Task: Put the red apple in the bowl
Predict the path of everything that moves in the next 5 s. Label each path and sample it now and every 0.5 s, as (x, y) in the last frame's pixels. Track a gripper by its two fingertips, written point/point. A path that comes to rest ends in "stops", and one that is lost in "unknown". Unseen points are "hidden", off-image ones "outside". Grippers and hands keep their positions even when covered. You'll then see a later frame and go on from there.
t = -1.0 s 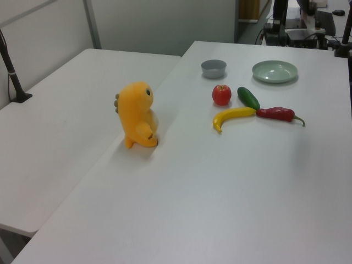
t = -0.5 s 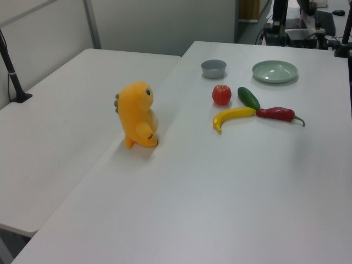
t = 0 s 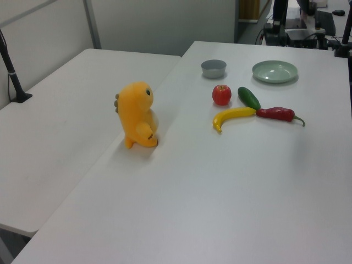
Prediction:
red apple: (222, 95) (222, 95) (222, 95) (222, 95) (222, 95) (222, 95) (222, 95) (221, 95) (221, 95) (221, 88) (223, 60)
gripper: (279, 25)/(276, 33) (272, 28)/(269, 36) (246, 29)/(240, 38) (232, 49)/(225, 58) (226, 65)/(219, 76) (223, 77)/(217, 88) (223, 88)/(218, 99) (224, 90)/(219, 101) (223, 92)/(219, 101) (223, 86)/(219, 95) (225, 58)/(219, 66)

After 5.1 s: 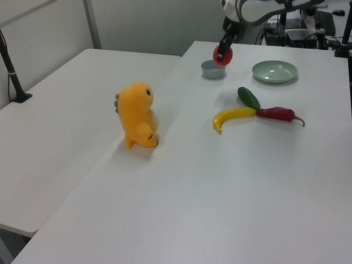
red apple: (223, 56) (224, 44) (223, 43) (218, 54) (216, 61) (215, 64) stops
gripper: (225, 54)/(219, 62) (228, 40)/(221, 48) (226, 40)/(218, 48) (221, 51)/(213, 59) (219, 59)/(212, 66) (221, 59)/(211, 69) (219, 53)/(210, 63) (227, 24)/(216, 33) outside/(249, 5) (282, 5)/(273, 9) (282, 34)/(276, 41)

